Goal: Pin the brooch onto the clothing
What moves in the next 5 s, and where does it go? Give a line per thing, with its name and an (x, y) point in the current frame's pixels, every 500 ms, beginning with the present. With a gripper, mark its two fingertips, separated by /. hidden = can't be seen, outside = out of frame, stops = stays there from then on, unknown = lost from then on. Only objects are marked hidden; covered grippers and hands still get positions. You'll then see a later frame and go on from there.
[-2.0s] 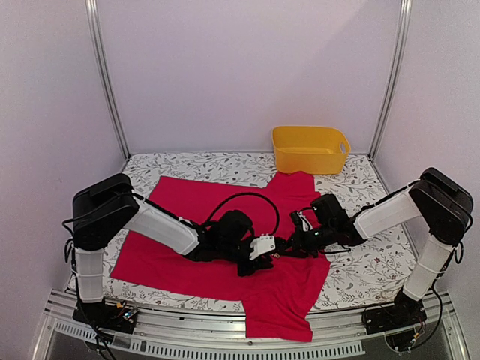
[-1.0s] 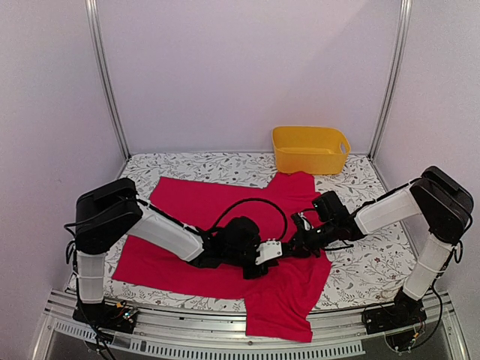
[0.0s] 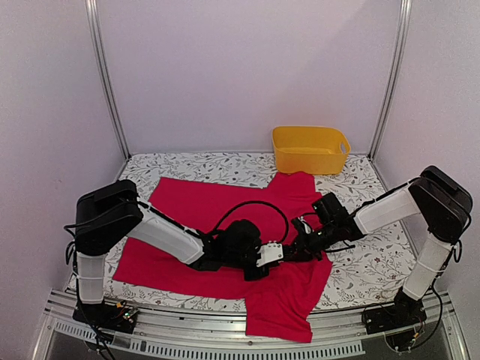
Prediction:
robot's left gripper: (276, 264)/(276, 264) (273, 257)/(275, 268) (270, 255)/(274, 265) (265, 256)/(271, 263) (272, 260)/(276, 267) (276, 262)/(279, 268) (277, 264)/(279, 270) (278, 266)/(279, 268) (279, 266)/(279, 267) (280, 267)/(280, 267) (280, 270)/(280, 270)
robot's right gripper: (283, 259)/(283, 259) (284, 261)/(284, 261) (284, 261)/(284, 261) (285, 265)/(285, 265) (284, 264)/(284, 264) (283, 263)/(283, 263) (282, 262)/(282, 262) (282, 263)/(282, 263) (283, 263)/(283, 263) (286, 258)/(291, 260) (293, 260)/(299, 259)

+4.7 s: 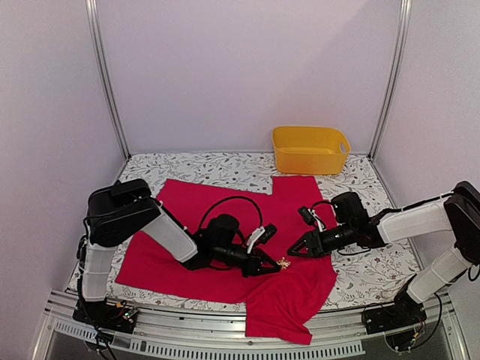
sparkly flower brooch: (283, 263) (284, 264) (280, 263) (279, 262) (278, 263) (278, 264) (278, 264) (278, 264) (277, 263) (275, 264) (272, 264)
robot's left gripper: (279, 268)/(279, 268) (278, 271)/(278, 271) (275, 266)/(275, 266) (272, 266)/(272, 266) (272, 267)/(272, 267) (272, 267)/(272, 267) (272, 267)/(272, 267) (271, 267)/(271, 267) stops
robot's right gripper: (288, 253)/(294, 253) (296, 264)/(300, 261) (289, 270)/(293, 259) (288, 284)/(293, 261) (283, 277)/(289, 257) (276, 276)/(282, 257) (273, 281)/(276, 264) (272, 277)/(275, 263) (272, 273)/(274, 261) (271, 270)/(272, 265) (269, 268)/(270, 265)

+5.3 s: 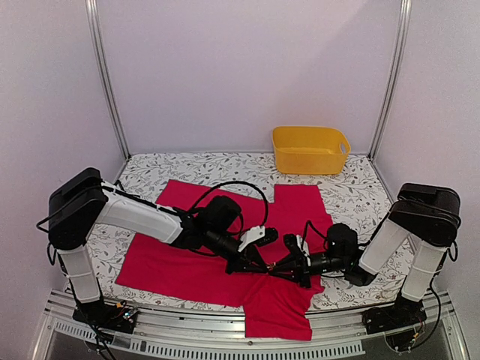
robot's right gripper: (269, 271)/(269, 268) (268, 270)/(268, 269) (270, 271)/(270, 267) (274, 270)/(273, 263) (274, 267)/(273, 262) (273, 266)/(273, 263) (273, 265)/(273, 264) (273, 261)/(273, 260) (275, 262)/(275, 260) (278, 262)/(277, 258) (287, 240)/(289, 235)

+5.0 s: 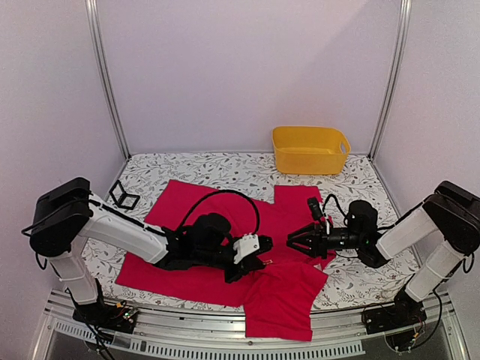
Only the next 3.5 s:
sparkly flower brooch: (268, 263) hidden hidden hidden (283, 272) (275, 266) (272, 264) (271, 264)
robot's left gripper: (264, 266)/(264, 267) (264, 270)/(265, 272) (265, 270)/(265, 288) (257, 242)/(261, 267) (197, 205)/(210, 207) (185, 199)/(197, 196) (180, 197)/(193, 193) (166, 183)/(183, 179)
robot's right gripper: (287, 243)/(288, 237) (301, 222)/(308, 220) (305, 219)/(313, 218) (301, 205)/(309, 204) (309, 202)/(316, 201) (299, 190)/(302, 189) (292, 187)/(295, 186) (298, 168)/(315, 163)

